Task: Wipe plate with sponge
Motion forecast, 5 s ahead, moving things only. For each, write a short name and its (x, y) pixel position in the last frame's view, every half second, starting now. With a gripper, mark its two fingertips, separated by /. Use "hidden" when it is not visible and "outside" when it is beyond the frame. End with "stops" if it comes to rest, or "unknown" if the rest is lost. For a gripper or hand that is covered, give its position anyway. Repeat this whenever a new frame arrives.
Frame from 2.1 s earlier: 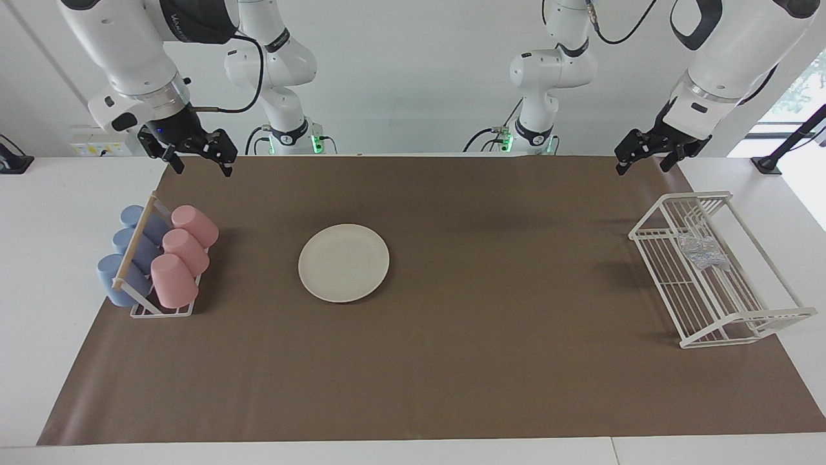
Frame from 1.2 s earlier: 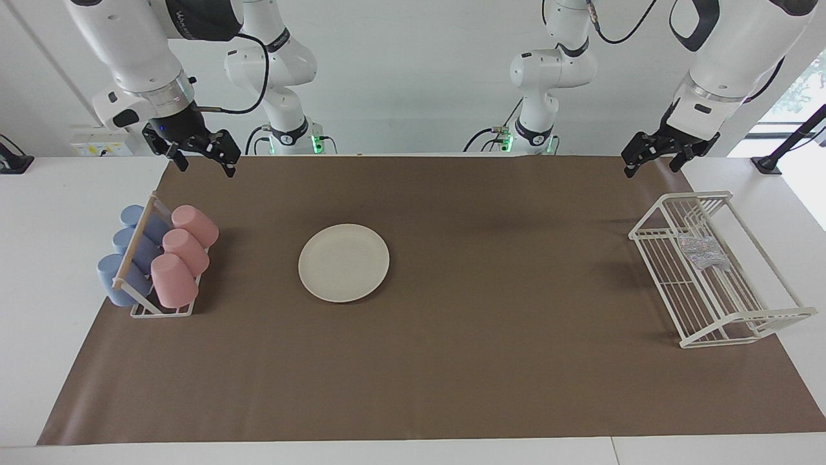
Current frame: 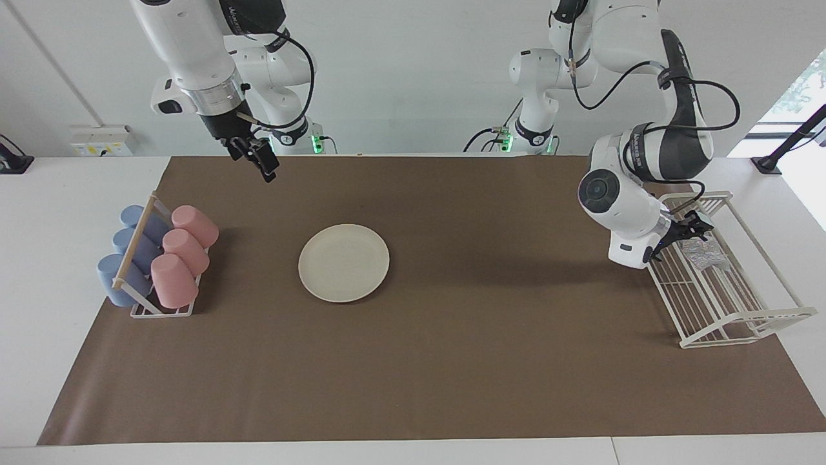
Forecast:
silver mesh sponge: (703, 252) (703, 252) (705, 252) (704, 249) (681, 232) (613, 205) (564, 187) (522, 182) (469, 175) (458, 174) (453, 177)
robot's left gripper: (662, 257)/(703, 238) (671, 265)/(712, 245) (686, 259)/(702, 251) (701, 253)/(703, 252) (670, 228)/(672, 227) (623, 201)/(624, 200) (574, 181)/(575, 181) (505, 168)/(505, 169) (482, 166)/(482, 167) (466, 168)/(466, 169) (465, 168)/(465, 169)
robot's right gripper: (242, 158)/(271, 179) (291, 166)/(303, 194) (317, 175)/(326, 201) (317, 177)/(325, 202) (342, 176)/(347, 202) (381, 171)/(381, 196) (385, 181)/(385, 208) (396, 177)/(400, 208) (418, 175)/(426, 207) (435, 164)/(443, 195) (438, 160)/(445, 190)

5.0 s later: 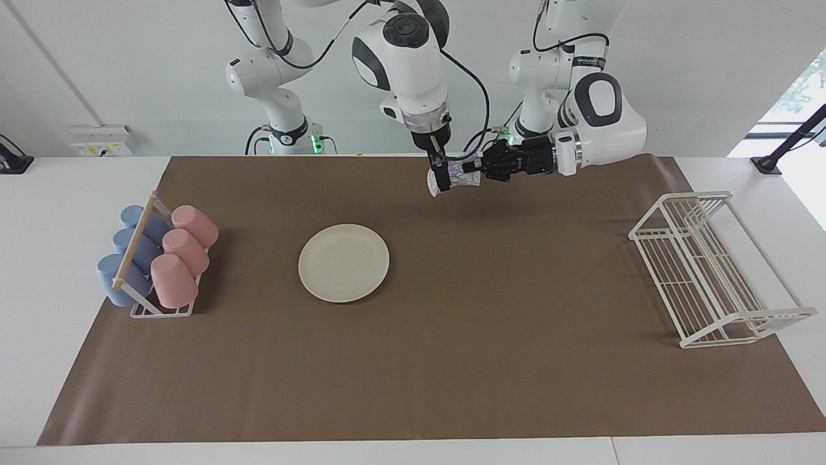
silver mesh sponge: (453, 177) (452, 176) (452, 176) (449, 178) (429, 196) (385, 231) (368, 239) (356, 249) (355, 249) stops
robot's left gripper: (465, 168)/(465, 169) (465, 168)/(465, 169) (463, 168)/(464, 169) (469, 161)/(472, 178) (500, 174)/(509, 193) (531, 184)/(546, 200) (536, 187)/(553, 202) (540, 188)/(556, 203) (538, 188)/(554, 202) (535, 194)/(554, 204) (524, 195)/(544, 204)
robot's right gripper: (438, 160)/(445, 189) (445, 165)/(450, 184) (448, 175)/(449, 179) (446, 176)/(446, 179) (400, 221)/(401, 224) (372, 237)/(373, 239) (362, 243)/(363, 245) (346, 256)/(347, 258) (343, 257)/(345, 259) (351, 254)/(352, 257) (331, 261)/(332, 263)

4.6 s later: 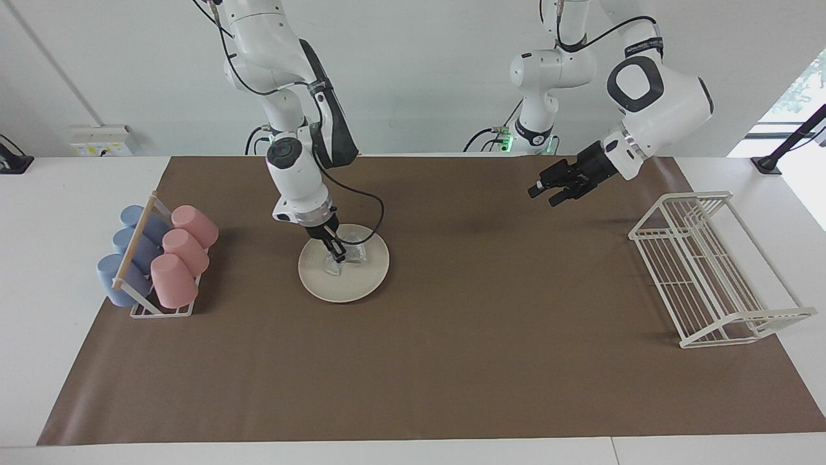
silver mesh sponge: (345, 254) (352, 252) (372, 247) (393, 230) (411, 198) (418, 178) (418, 179) (418, 180) (418, 180) (426, 188) (441, 203)
robot's left gripper: (532, 194)/(551, 203) (523, 196)/(543, 205) (527, 197)/(547, 206) (527, 198)/(548, 206) (502, 185)/(515, 197) (473, 155)/(479, 178) (435, 153)/(445, 176) (426, 160)/(432, 174) (424, 167)/(425, 169) (425, 169)/(426, 170) (443, 189)/(444, 190)
robot's right gripper: (339, 258)/(341, 261) (340, 258)/(342, 260) (360, 251)/(361, 253) (388, 239)/(389, 242) (410, 193)/(411, 196) (413, 182)/(414, 185) (413, 182)/(414, 185) (413, 182)/(414, 185) (413, 182)/(414, 185) (391, 177)/(403, 195) (265, 161)/(295, 179)

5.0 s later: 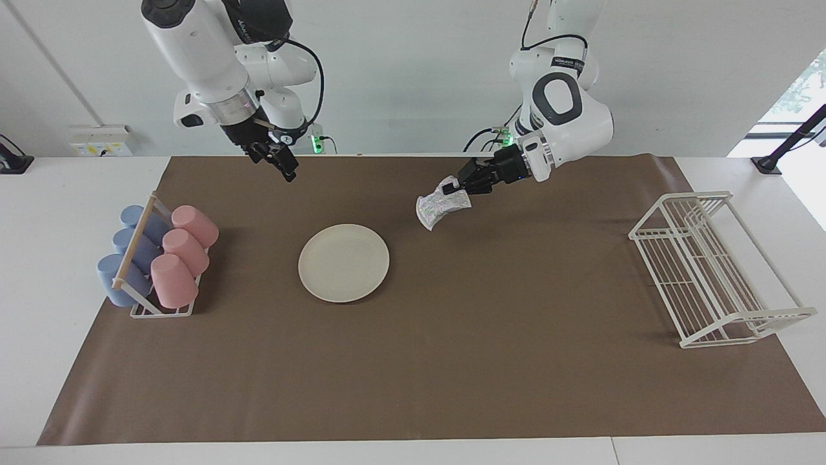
silver mesh sponge: (443, 204) (485, 219) (530, 232) (585, 233) (642, 218) (675, 217) (730, 231) (717, 247) (709, 251) (703, 254) (703, 254)
robot's left gripper: (444, 190)/(445, 191) (480, 210)/(481, 210) (525, 222)/(527, 222) (579, 220)/(581, 220) (634, 205)/(637, 204) (688, 201)/(691, 199) (715, 221)/(718, 219) (703, 243)/(706, 241) (694, 244)/(697, 242) (687, 251)/(707, 239) (676, 257)/(714, 234)
robot's right gripper: (262, 161)/(292, 179) (229, 174)/(268, 176) (223, 181)/(266, 177) (205, 199)/(251, 191) (188, 198)/(233, 189) stops

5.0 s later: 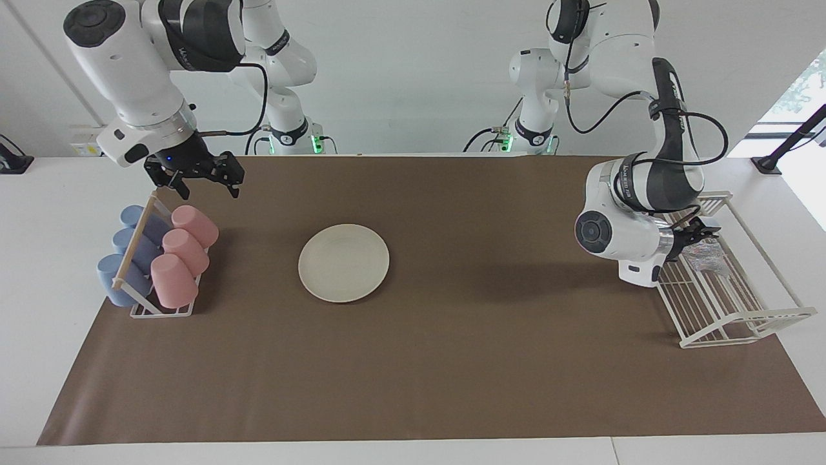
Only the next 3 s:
robot's left gripper: (677, 257)/(714, 234) (667, 245)/(706, 218) (660, 220)/(694, 196) (648, 171)/(683, 158) (628, 173)/(666, 167) stops

